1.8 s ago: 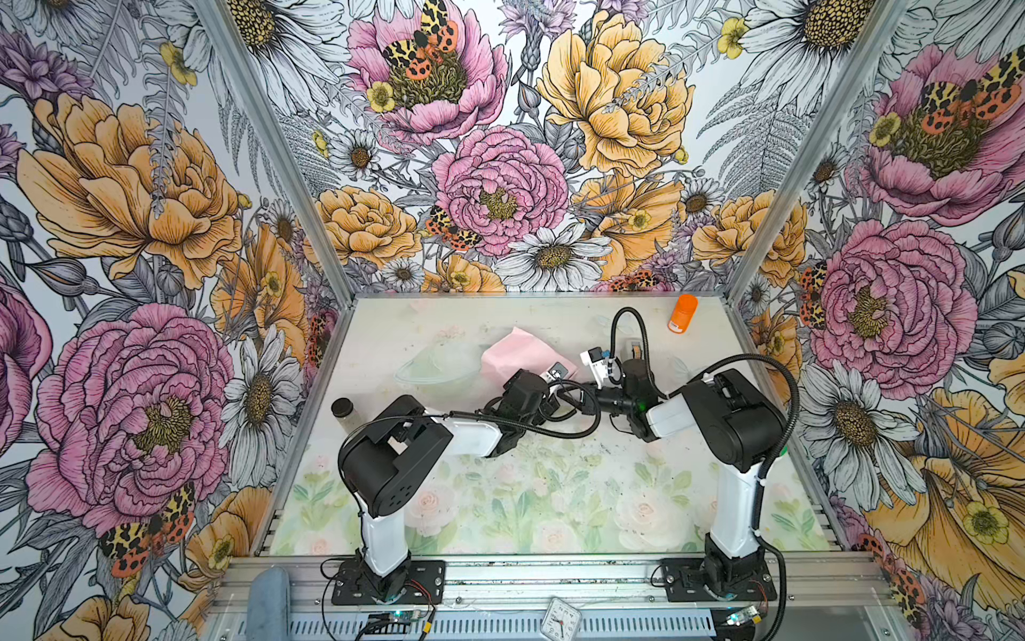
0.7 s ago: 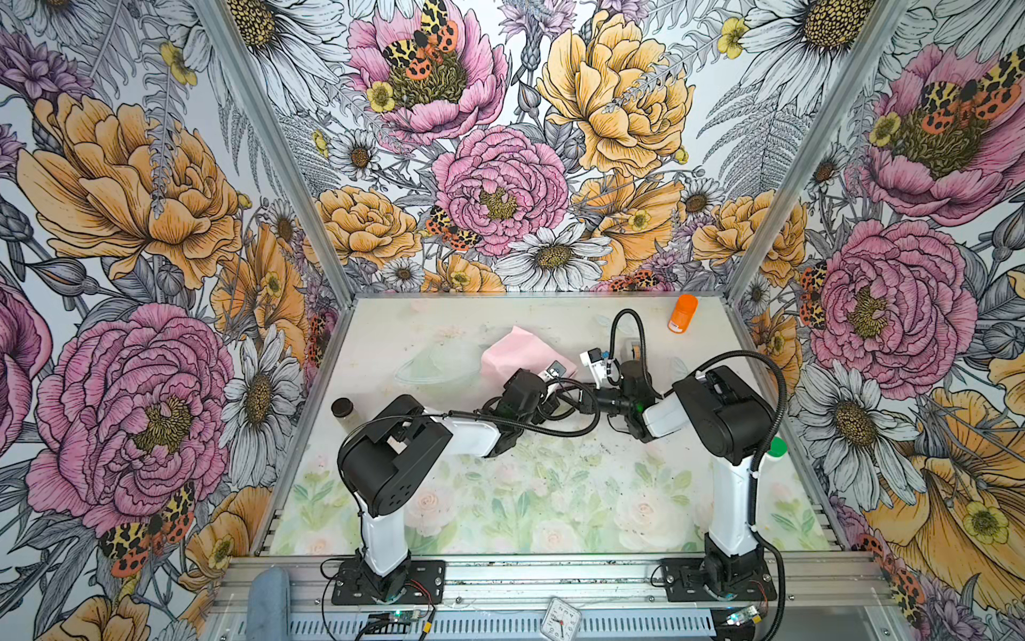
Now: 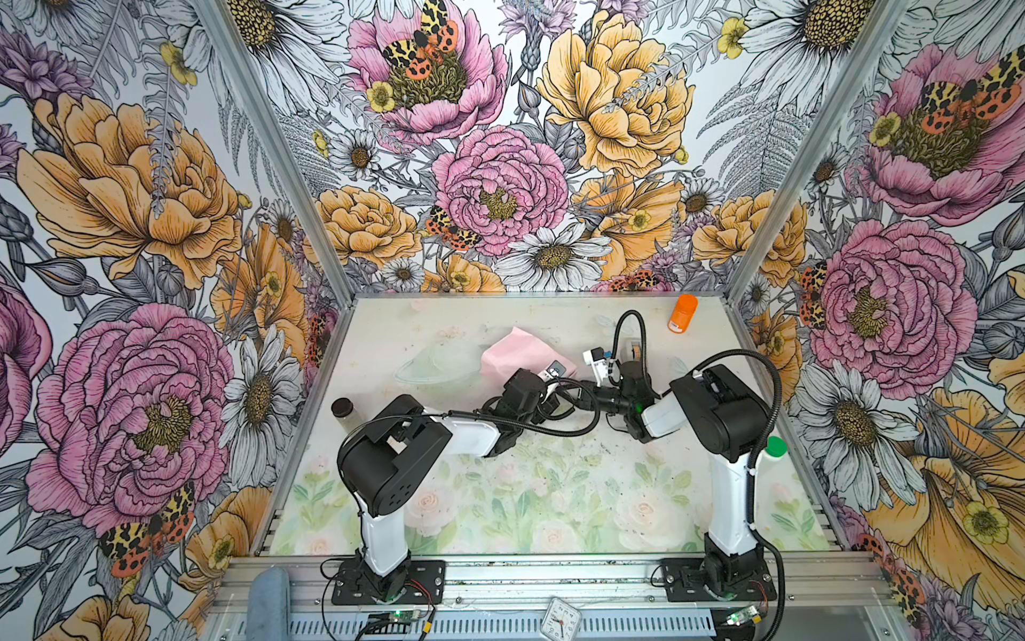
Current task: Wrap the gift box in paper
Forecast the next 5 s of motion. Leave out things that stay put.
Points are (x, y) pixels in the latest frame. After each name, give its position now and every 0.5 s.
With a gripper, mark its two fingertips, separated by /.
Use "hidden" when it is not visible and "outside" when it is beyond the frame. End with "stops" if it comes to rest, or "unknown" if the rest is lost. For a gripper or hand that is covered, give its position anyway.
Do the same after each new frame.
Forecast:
robot's left gripper: (530, 373)/(552, 393) (529, 373)/(552, 393) (530, 374)/(552, 393) (530, 374)/(552, 393) (531, 374)/(553, 394) (531, 374)/(553, 393) (530, 374)/(552, 393) (530, 374)/(552, 393) (511, 350)/(546, 367) (465, 382)/(499, 380) (474, 398)/(501, 390)
robot's right gripper: (558, 388)/(560, 389) (570, 398)/(572, 399) (564, 399)/(564, 399) (561, 388)/(561, 388) (558, 381)/(558, 381) (562, 395)/(562, 395) (559, 388)/(559, 388) (556, 382)/(556, 382) (564, 365)/(573, 365) (555, 350)/(567, 350) (557, 391)/(568, 393)

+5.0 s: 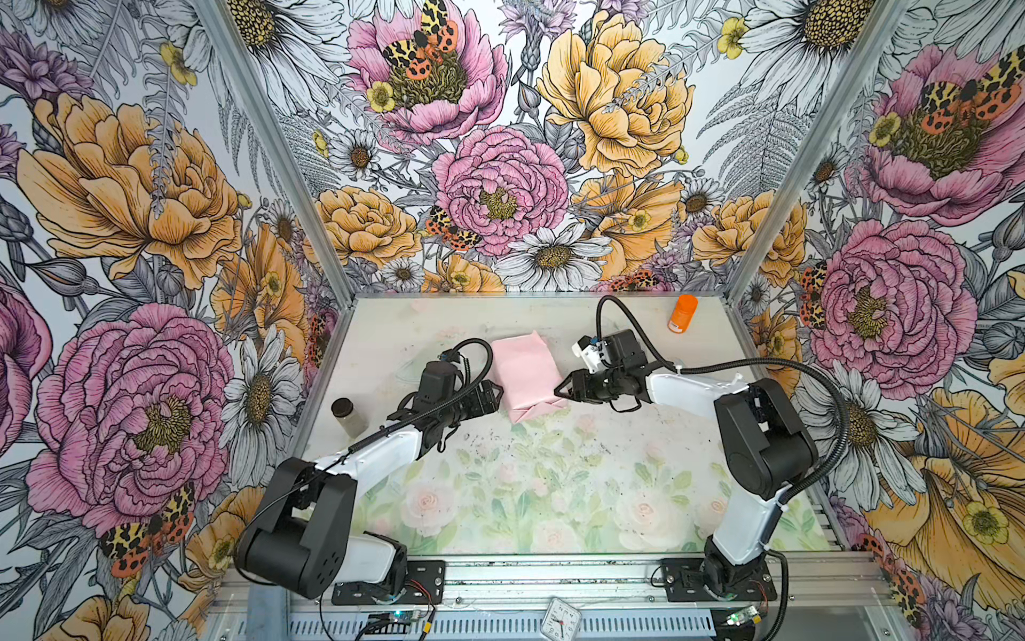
gift box in pink wrapping paper: (527, 377) (528, 377) (528, 377) (543, 371) (557, 377) (563, 395) (565, 407) stops
robot's left gripper: (474, 398)/(501, 390) (487, 389)/(508, 380) (503, 383)/(519, 375) (518, 375)/(534, 373) (533, 376)/(550, 383) (534, 404)/(553, 418) (516, 411)/(542, 425) (514, 411)/(541, 425) (525, 393)/(553, 405) (521, 387)/(550, 394) (516, 393)/(546, 397)
robot's right gripper: (557, 391)/(568, 393) (558, 363)/(571, 366) (544, 371)/(552, 374) (562, 375)/(568, 375) (578, 384)/(585, 382) (584, 412)/(590, 408) (597, 417)/(611, 408) (592, 420)/(611, 409) (584, 403)/(602, 393) stops

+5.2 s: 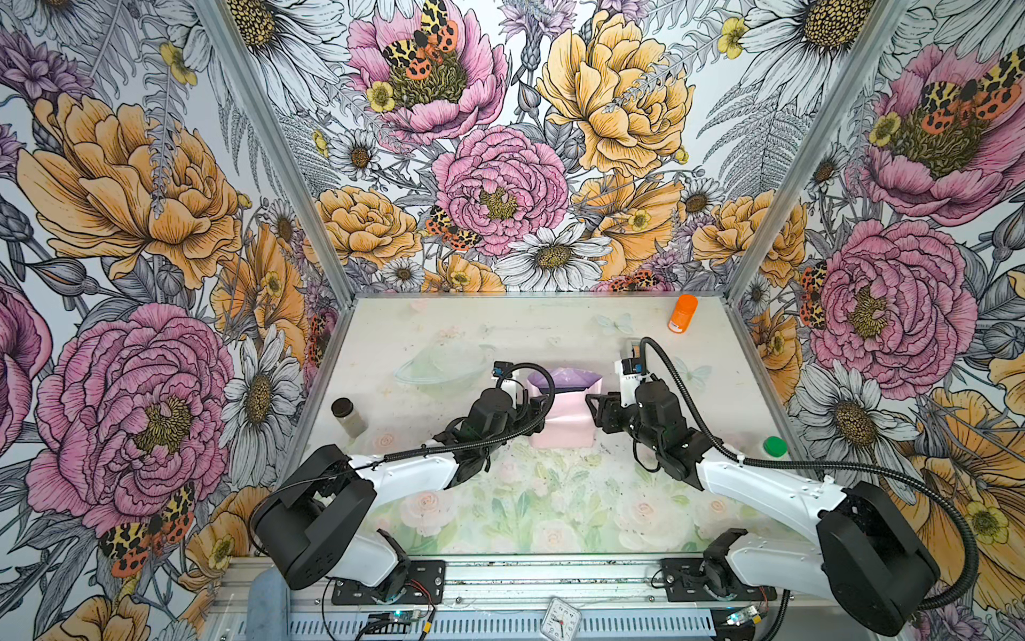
robot's left gripper: (516, 396)/(546, 399) (516, 387)/(546, 389) (509, 393)/(541, 398) (482, 399)/(515, 402) (480, 410)/(511, 411) (488, 400)/(519, 402) (490, 387)/(521, 388) stops
robot's right gripper: (589, 398)/(610, 396) (588, 389)/(608, 389) (599, 401)/(621, 399) (610, 400)/(630, 398) (592, 402)/(607, 400) (595, 397)/(599, 396) (607, 387)/(620, 386) (611, 395)/(625, 396) (596, 389)/(610, 388) (588, 394)/(602, 393) (586, 396)/(600, 395)

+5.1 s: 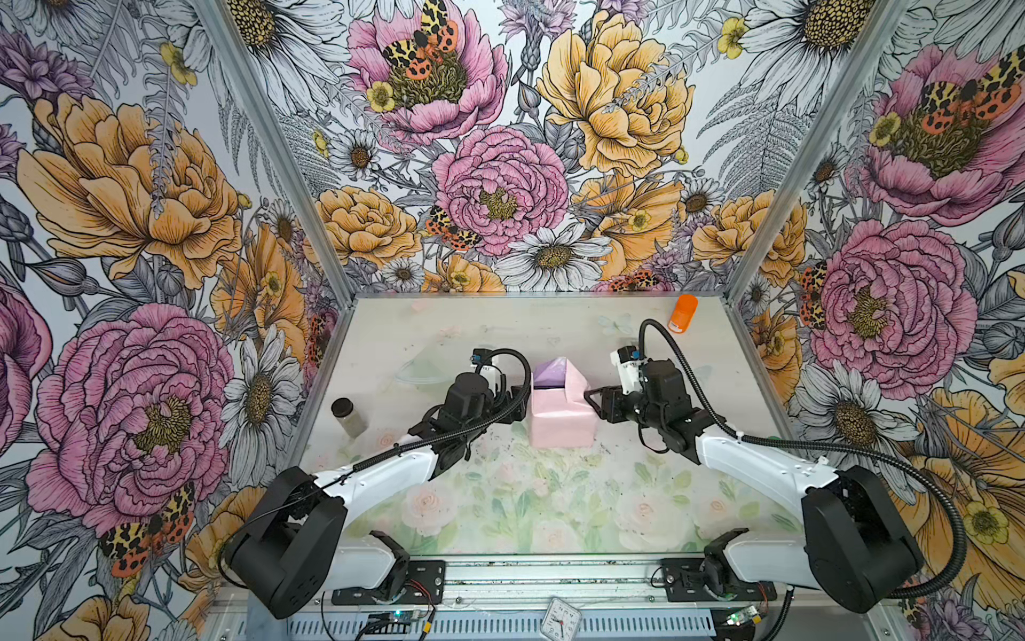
robot's left gripper: (498, 386)/(529, 388) (509, 382)/(539, 384) (517, 387)/(545, 391) (518, 384)/(545, 390) (527, 382)/(551, 390) (526, 381)/(551, 390) (527, 381)/(550, 390) (514, 355)/(538, 365) (516, 347)/(540, 353) (531, 355)/(553, 365) (536, 364)/(558, 377)
robot's right gripper: (585, 396)/(600, 394) (584, 396)/(600, 394) (581, 397)/(599, 395) (573, 394)/(589, 392) (569, 391)/(586, 391) (562, 388)/(581, 388) (559, 392)/(581, 390) (559, 392)/(580, 388) (559, 392)/(579, 388) (562, 394)/(582, 390) (580, 384)/(600, 381)

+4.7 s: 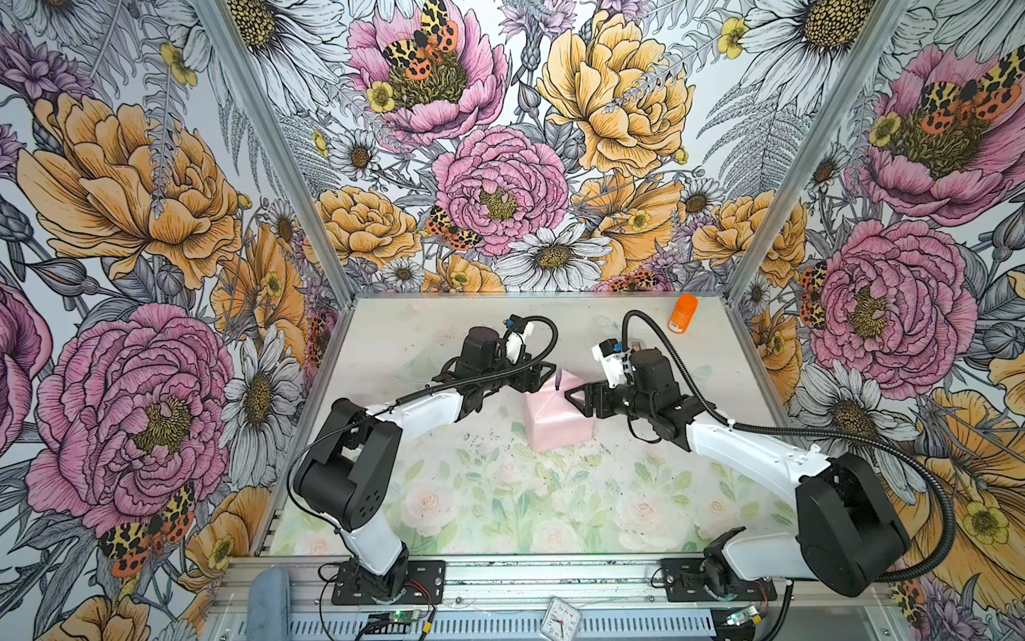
robot's left gripper: (533, 357)/(555, 368) (535, 366)/(557, 379) (536, 371)/(557, 385) (532, 369)/(555, 382) (512, 370)/(537, 382) (515, 377)/(540, 390) (523, 372)/(545, 383) (525, 371)/(542, 382) (536, 379)/(545, 386) (545, 384)/(547, 387) (547, 385)/(548, 387)

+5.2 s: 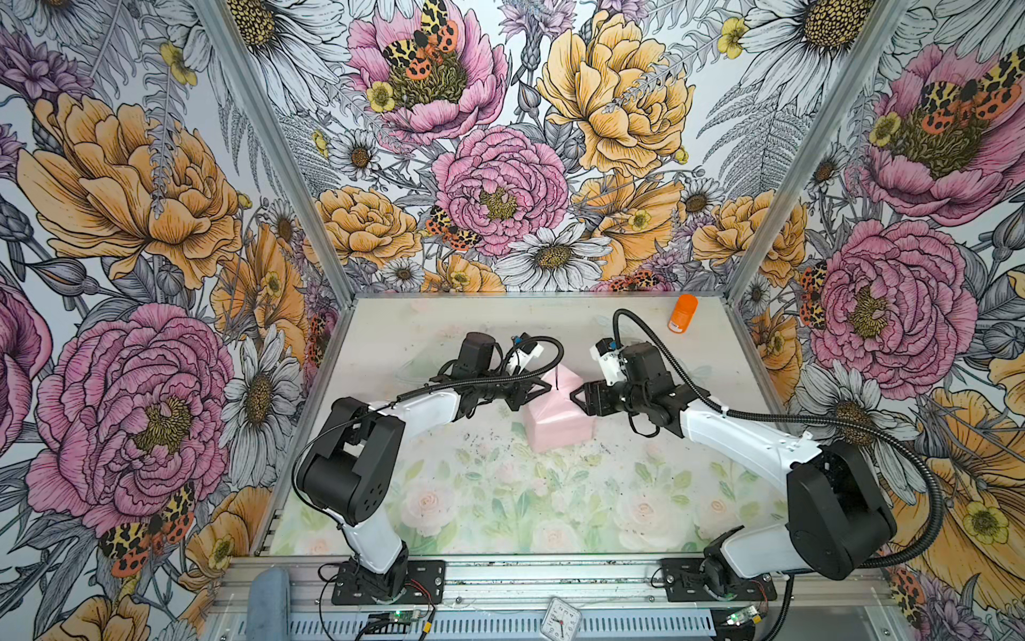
robot's left gripper: (549, 386)/(551, 388) (549, 385)/(550, 388) (551, 382)/(552, 383) (552, 377)/(553, 377) (533, 369)/(543, 377) (544, 385)/(546, 387) (545, 387)/(545, 387) (547, 388)/(547, 388) (547, 388)/(548, 388) (548, 387)/(551, 390) (555, 379)/(559, 385)
robot's right gripper: (571, 397)/(592, 392) (571, 397)/(592, 392) (571, 397)/(592, 392) (571, 397)/(592, 392) (571, 397)/(591, 392) (571, 397)/(592, 393) (588, 386)/(604, 381) (585, 381)/(595, 371) (575, 389)/(582, 379) stops

